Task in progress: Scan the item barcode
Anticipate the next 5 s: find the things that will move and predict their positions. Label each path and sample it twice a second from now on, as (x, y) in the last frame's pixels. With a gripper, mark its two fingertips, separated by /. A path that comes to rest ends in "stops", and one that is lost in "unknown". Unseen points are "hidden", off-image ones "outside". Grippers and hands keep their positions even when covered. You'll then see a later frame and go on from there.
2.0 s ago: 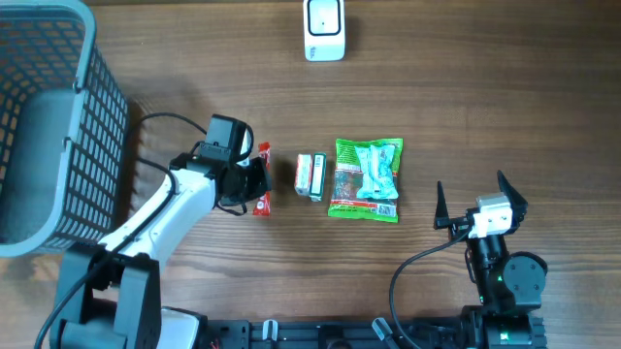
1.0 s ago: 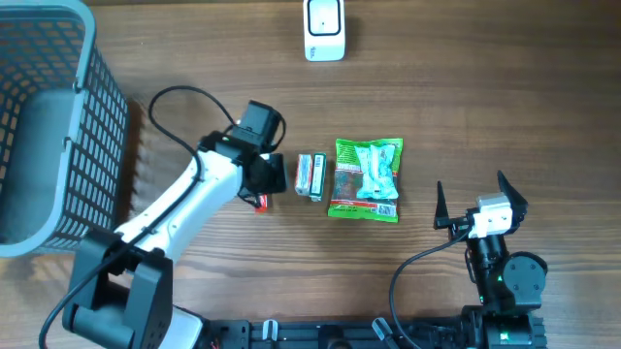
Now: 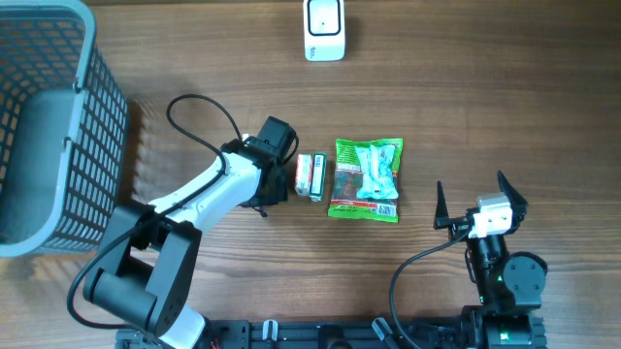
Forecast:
red stick sachet: hidden hidden (266, 147) (271, 167) (266, 173) (262, 176) (259, 178) (259, 178) (262, 177) (270, 176) (272, 175)
left gripper: (264, 180)/(268, 185) (263, 162)/(266, 168) (267, 157)/(269, 163) (272, 178)/(274, 183) (267, 184)/(269, 190) (263, 178)/(265, 185) (259, 169)/(262, 178) (259, 166)/(263, 177) (256, 156)/(261, 170) (262, 159)/(267, 174) (262, 156)/(267, 171)

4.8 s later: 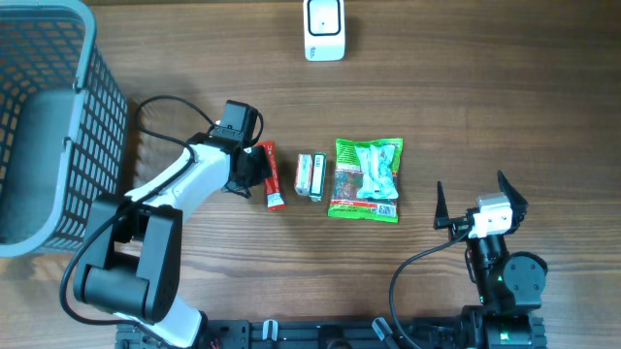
left gripper: (262, 158)/(267, 173) (263, 153)/(268, 169) (265, 146)/(269, 166) (266, 132)/(274, 159) (267, 129)/(275, 157) (267, 128)/(275, 157) (265, 124)/(273, 155) stops
right gripper: (440, 181)/(500, 172) (440, 181)/(500, 172) (440, 181)/(500, 172) (440, 181)/(500, 172) (440, 181)/(500, 172) (441, 183)/(500, 169) (428, 191)/(479, 168) (438, 187)/(461, 171) (477, 153)/(485, 141) (439, 143)/(437, 128) (385, 160)/(386, 141)

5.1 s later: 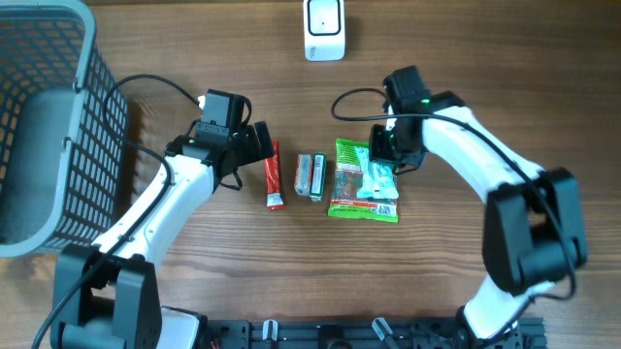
light teal packet: (376, 172) (376, 174) (377, 174) (378, 175) (379, 176) (379, 177) hidden hidden hidden (353, 123) (330, 65)
right gripper: (375, 163)/(376, 143) (374, 157)/(377, 145) (378, 162)/(381, 150) (380, 181)/(382, 164) (376, 191)/(382, 172) (367, 190)/(380, 172) (366, 191)/(381, 177) (367, 185)/(377, 176) (368, 173)/(375, 164) (360, 138)/(364, 130) (337, 70)/(340, 64)

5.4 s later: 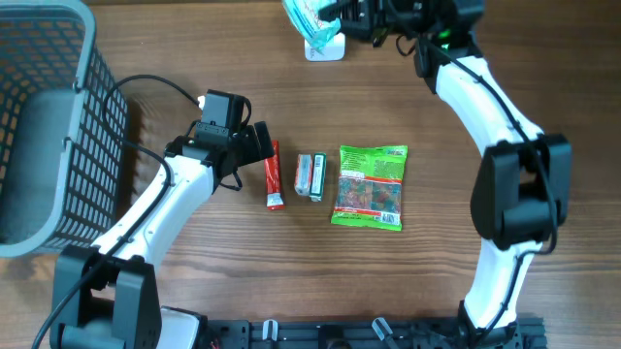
light teal packet: (310, 19) (316, 23) (322, 26) (326, 30) (327, 32) (342, 42) (416, 81) (491, 120) (485, 130) (479, 140) (476, 143)
right gripper: (319, 16)/(320, 11) (322, 23)/(323, 18) (325, 30)/(326, 26) (328, 36)/(328, 32) (327, 39)/(328, 35) (341, 48)/(343, 44) (413, 83)/(416, 81) (484, 118)/(490, 118) (429, 124)/(435, 114) (373, 130)/(379, 110) (307, 158)/(312, 139)

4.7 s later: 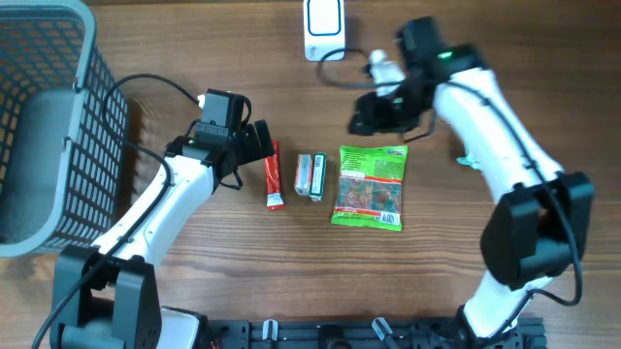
small red and white pack: (304, 174) (304, 174) (304, 174) (304, 174) (304, 171) (372, 143) (392, 159) (408, 170) (408, 168) (417, 167) (417, 167)
left gripper: (264, 122)/(273, 153) (252, 122)/(264, 152) (242, 120)/(256, 150) (232, 119)/(247, 148) stops
right gripper: (351, 132)/(357, 109) (305, 161)/(312, 144) (299, 170)/(312, 156) (294, 178)/(311, 169) (294, 173)/(311, 165) (373, 142)/(375, 125) (390, 159)/(392, 139) (405, 171)/(407, 150) (408, 169)/(408, 147) (408, 162)/(409, 140) (403, 163)/(403, 138)

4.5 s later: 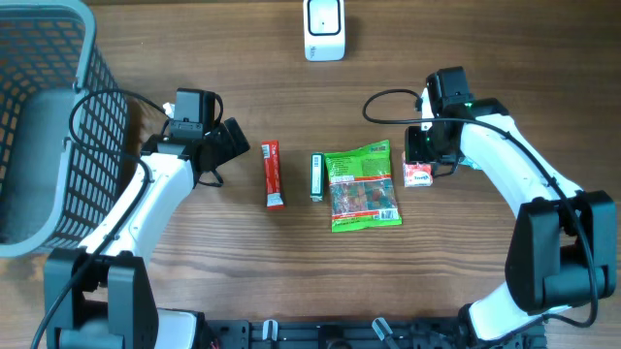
right gripper: (408, 162)/(409, 140) (403, 163)/(403, 138) (397, 164)/(396, 136) (397, 167)/(401, 139) (396, 181)/(411, 158) (404, 182)/(420, 163) stops

